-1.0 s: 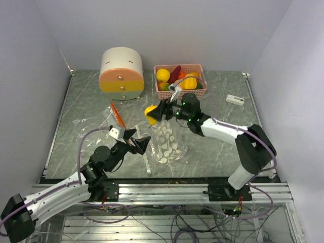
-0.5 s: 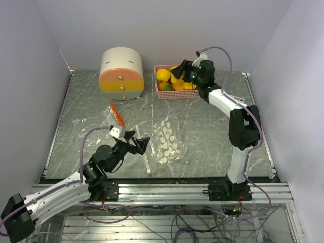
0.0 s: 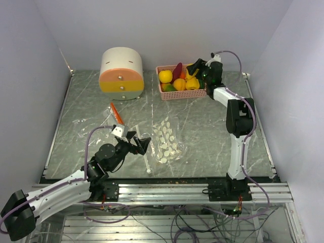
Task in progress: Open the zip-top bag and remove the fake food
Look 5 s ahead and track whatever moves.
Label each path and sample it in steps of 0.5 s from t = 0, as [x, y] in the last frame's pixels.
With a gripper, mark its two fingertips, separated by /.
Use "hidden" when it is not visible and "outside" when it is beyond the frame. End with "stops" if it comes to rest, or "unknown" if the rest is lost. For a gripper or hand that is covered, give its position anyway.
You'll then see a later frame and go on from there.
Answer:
yellow fake pear: [192, 70] [196, 64] [197, 66] [197, 69] stops
clear zip-top bag with white dots: [161, 144] [161, 144] [161, 144] [161, 144] [161, 143] [161, 143] [161, 142] [162, 138] [164, 134] stops
robot's left gripper: [135, 131]/[149, 137] [136, 132]/[150, 138] [136, 132]/[150, 138] [136, 132]/[150, 138] [137, 133]/[150, 137] [135, 133]/[148, 134] [131, 134]/[144, 134] [129, 136]/[143, 136] [121, 133]/[136, 132] [111, 133]/[128, 130] [107, 136]/[122, 133]
robot's right gripper: [188, 68]/[197, 71] [193, 61]/[202, 64] [190, 68]/[201, 69] [194, 66]/[208, 67] [189, 76]/[202, 75] [157, 127]/[165, 122] [156, 143]/[159, 142] [159, 128]/[167, 125] [171, 114]/[183, 113] [199, 116]/[213, 117] [217, 127]/[232, 130]

